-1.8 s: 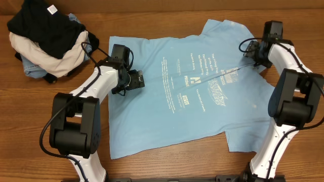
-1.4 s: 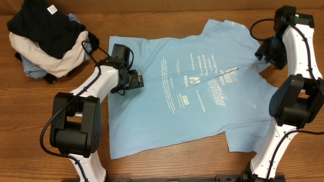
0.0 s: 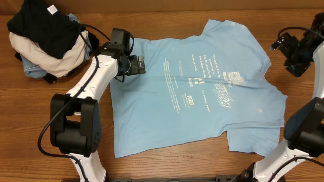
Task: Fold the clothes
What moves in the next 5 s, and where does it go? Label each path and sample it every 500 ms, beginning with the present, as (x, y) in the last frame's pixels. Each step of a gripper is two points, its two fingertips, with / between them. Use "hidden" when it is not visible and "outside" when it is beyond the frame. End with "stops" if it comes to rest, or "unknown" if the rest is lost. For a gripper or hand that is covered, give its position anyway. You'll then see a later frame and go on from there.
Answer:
robot's left gripper: (120, 72)/(142, 68) (116, 77)/(142, 74) (111, 106)/(138, 96) (118, 106)/(145, 97) (118, 105)/(145, 96) (118, 105)/(145, 96) (122, 124)/(148, 115) (117, 143)/(138, 129) (119, 157)/(139, 142) (113, 157)/(135, 145) (119, 166)/(140, 151)
robot's right gripper: (270, 50)/(287, 68) (282, 71)/(298, 94) (264, 113)/(277, 140) (249, 138)/(254, 163) (251, 133)/(254, 158) (252, 145)/(253, 150) (256, 142)/(256, 143) (256, 141)/(256, 143) stops

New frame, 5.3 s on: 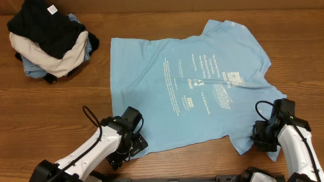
light blue printed t-shirt: (195, 91) (193, 90) (192, 89) (192, 84) stops
robot's left gripper: (121, 166)/(141, 150) (133, 158)/(133, 158) (124, 146)/(125, 146) (122, 119)/(124, 117) (120, 113)/(123, 111) (116, 116)/(130, 109) (125, 129)/(145, 121) (133, 118)/(142, 114) (119, 103)/(125, 99) (109, 101)/(132, 93) (109, 109)/(131, 99)
robot's right gripper: (255, 139)/(255, 142) (255, 139)/(255, 141) (263, 125)/(263, 127) (265, 114)/(265, 115) (255, 99)/(255, 100) (244, 81)/(251, 100) (245, 87)/(256, 108) (245, 87)/(256, 108) (245, 89)/(257, 110) (233, 95)/(246, 116) (230, 96)/(239, 112)

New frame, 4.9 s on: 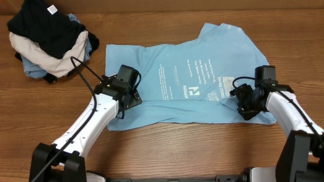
robot's right gripper: (231, 97)/(240, 112) (233, 98)/(234, 100) (231, 79)/(233, 83) (247, 79)/(255, 100) (248, 87)/(255, 106) (254, 86)/(255, 90) (255, 78)/(259, 91) (250, 77)/(248, 98) (254, 84)/(250, 99) (252, 85)/(250, 94) (254, 84)/(251, 94)

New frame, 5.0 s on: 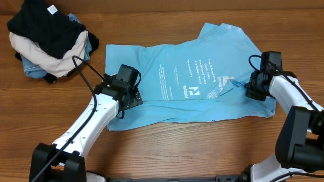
robot's left gripper: (109, 108)/(133, 99) (109, 108)/(133, 99) (109, 107)/(133, 99) (109, 108)/(133, 102) (129, 114)/(133, 113) (133, 124)/(134, 123) (130, 124)/(130, 124) (126, 123)/(126, 123) (121, 123)/(121, 123) (111, 122)/(112, 122) (101, 90)/(124, 80)
robot's right gripper: (254, 84)/(251, 94) (255, 89)/(253, 96) (258, 73)/(258, 74) (262, 62)/(273, 80) (228, 87)/(233, 92) (233, 93)/(236, 96) (252, 98)/(253, 99) (254, 97)/(255, 98) (256, 99)/(256, 99) (265, 104)/(265, 104) (260, 49)/(275, 65)

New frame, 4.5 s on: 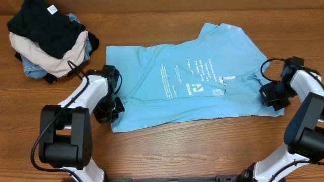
robot's left gripper: (111, 122)/(112, 122) (101, 90)/(124, 80) (118, 87)/(139, 79) (122, 85)/(140, 78) (109, 50)/(129, 43) (99, 57)/(116, 50) (106, 54)/(121, 47) (108, 55)/(123, 49) (120, 59)/(136, 54) stops
robot's right gripper: (265, 104)/(265, 104) (260, 49)/(275, 65) (243, 55)/(258, 67) (247, 49)/(258, 57) (242, 45)/(256, 55) (240, 44)/(256, 55) (241, 25)/(259, 37) (236, 35)/(253, 45) (234, 35)/(253, 42) (240, 35)/(262, 38) (238, 40)/(251, 41)

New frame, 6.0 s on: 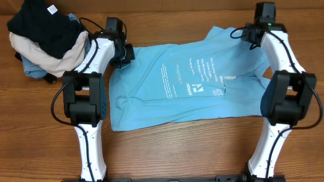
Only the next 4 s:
light blue printed t-shirt: (192, 81) (194, 88) (195, 93) (194, 93) (196, 95) stops
robot's left gripper: (129, 61)/(129, 61) (121, 73)/(121, 73) (113, 82)/(113, 82) (121, 68)/(121, 68) (122, 91)/(127, 90) (109, 80)/(133, 78) stops
robot's right gripper: (254, 36)/(254, 36) (260, 50)/(260, 50) (266, 62)/(266, 62) (269, 64)/(269, 64) (266, 69)/(275, 75) (254, 47)/(276, 59) (248, 55)/(269, 62) (246, 56)/(263, 62) (249, 61)/(256, 63)

